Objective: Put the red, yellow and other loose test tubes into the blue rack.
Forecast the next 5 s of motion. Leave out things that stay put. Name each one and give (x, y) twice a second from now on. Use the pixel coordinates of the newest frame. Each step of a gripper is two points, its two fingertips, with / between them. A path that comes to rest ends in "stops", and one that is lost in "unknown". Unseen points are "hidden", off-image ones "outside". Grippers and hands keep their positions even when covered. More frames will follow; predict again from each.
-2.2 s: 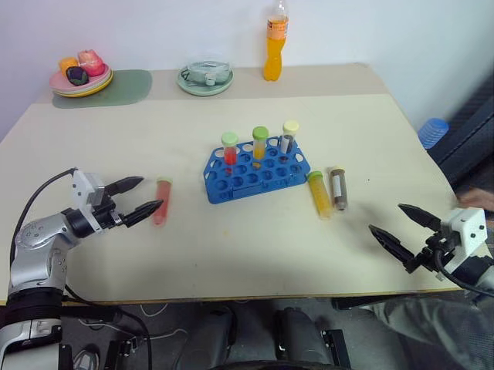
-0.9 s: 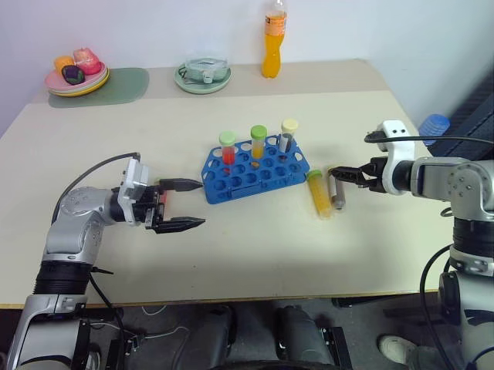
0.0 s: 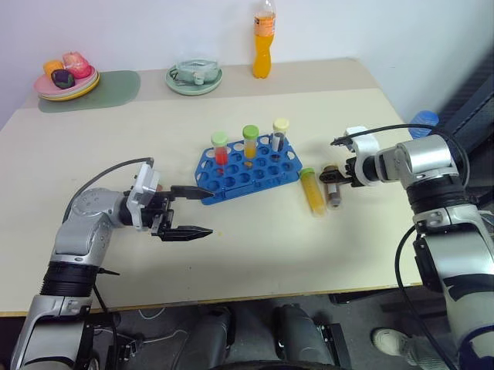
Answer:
brown test tube with cream cap: (333, 186) (342, 183) (320, 157) (292, 133) (293, 144) (283, 146) (278, 146) (287, 147) (289, 146) (285, 146) (282, 147)
left gripper: (215, 194)/(213, 230) (216, 194)/(216, 231) (217, 188)/(219, 224) (210, 185)/(215, 219) (200, 184)/(208, 217) (198, 183)/(206, 217) (198, 183)/(207, 217) (199, 183)/(208, 217) (200, 183)/(209, 216) stops
right gripper: (319, 179)/(325, 174) (324, 175)/(333, 168) (305, 150)/(322, 141) (283, 116)/(307, 116) (285, 128)/(305, 129) (275, 130)/(294, 130) (270, 131)/(290, 129) (278, 131)/(298, 131) (281, 130)/(300, 130) (277, 130)/(297, 129) (274, 132)/(294, 131)

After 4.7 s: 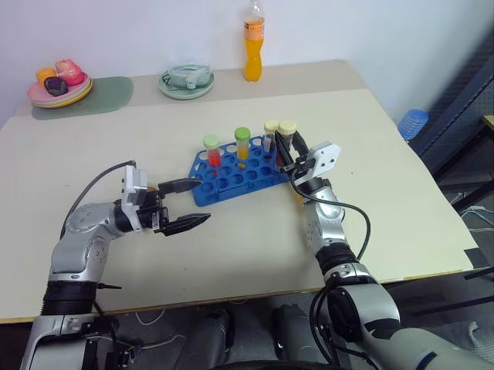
brown test tube with cream cap: (283, 146) (281, 148) (282, 157) (284, 158) (287, 158) stops
yellow test tube with green cap: (306, 193) (306, 193) (305, 193) (308, 193) (311, 192) (312, 191) (312, 191) (316, 194) (280, 195) (258, 168) (256, 161)
left gripper: (202, 182)/(211, 214) (203, 183)/(212, 216) (202, 183)/(212, 216) (205, 183)/(214, 216) (209, 184)/(218, 217) (213, 186)/(221, 219) (215, 187)/(223, 220) (213, 188)/(222, 220) (210, 184)/(219, 216) (204, 183)/(214, 214) (198, 184)/(209, 214)
right gripper: (276, 130)/(296, 129) (274, 133)/(293, 131) (264, 139)/(288, 130) (285, 139)/(319, 121) (298, 153)/(325, 133) (297, 172)/(312, 160) (298, 186)/(304, 181) (302, 191)/(310, 182) (266, 196)/(277, 181) (246, 168)/(261, 154) (244, 157)/(259, 147)

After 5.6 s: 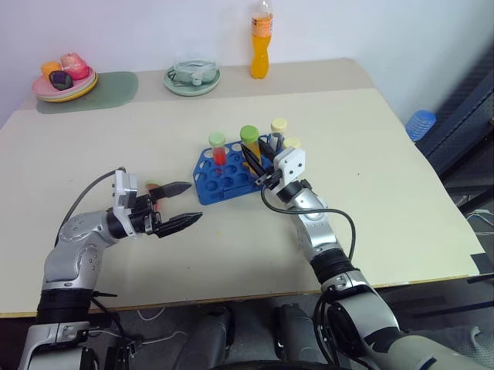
yellow test tube with green cap: (253, 152) (255, 156) (254, 161) (257, 164) (260, 165) (261, 165) (262, 165) stops
red test tube with light green cap: (151, 204) (152, 204) (151, 204) (152, 204) (154, 203) (154, 203) (155, 203) (153, 202) (142, 203) (169, 184) (215, 169)
left gripper: (191, 184)/(203, 214) (191, 184)/(203, 214) (183, 173)/(196, 198) (159, 146)/(177, 158) (149, 150)/(157, 149) (150, 170)/(157, 175) (147, 180)/(153, 188) (156, 182)/(162, 191) (146, 189)/(154, 192) (169, 175)/(180, 180) (211, 158)/(227, 164)
right gripper: (241, 143)/(258, 138) (243, 148)/(261, 141) (245, 166)/(272, 146) (264, 190)/(289, 165) (289, 197)/(310, 163) (279, 187)/(296, 146) (279, 181)/(298, 143) (279, 179)/(299, 142) (279, 179)/(299, 142) (291, 182)/(314, 146) (311, 185)/(338, 152)

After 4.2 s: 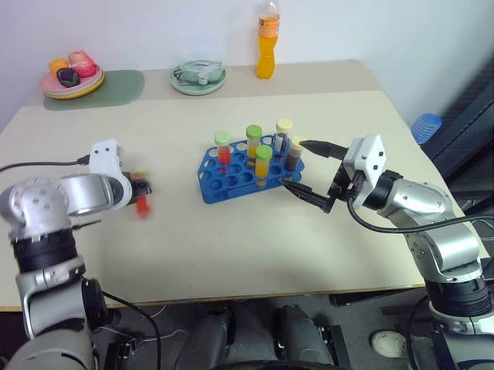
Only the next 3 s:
red test tube with light green cap: (141, 193) (187, 178) (233, 163) (235, 165) (235, 167) (235, 169) (235, 171)
left gripper: (144, 185)/(151, 189) (186, 168)/(199, 173) (228, 151)/(246, 158) (230, 157)/(247, 162) (220, 161)/(239, 168) (196, 166)/(217, 178) (172, 170)/(195, 189)
right gripper: (279, 180)/(299, 143) (299, 183)/(323, 148) (319, 187)/(348, 154) (323, 183)/(354, 150) (326, 187)/(357, 155) (331, 200)/(360, 171) (336, 214)/(363, 188)

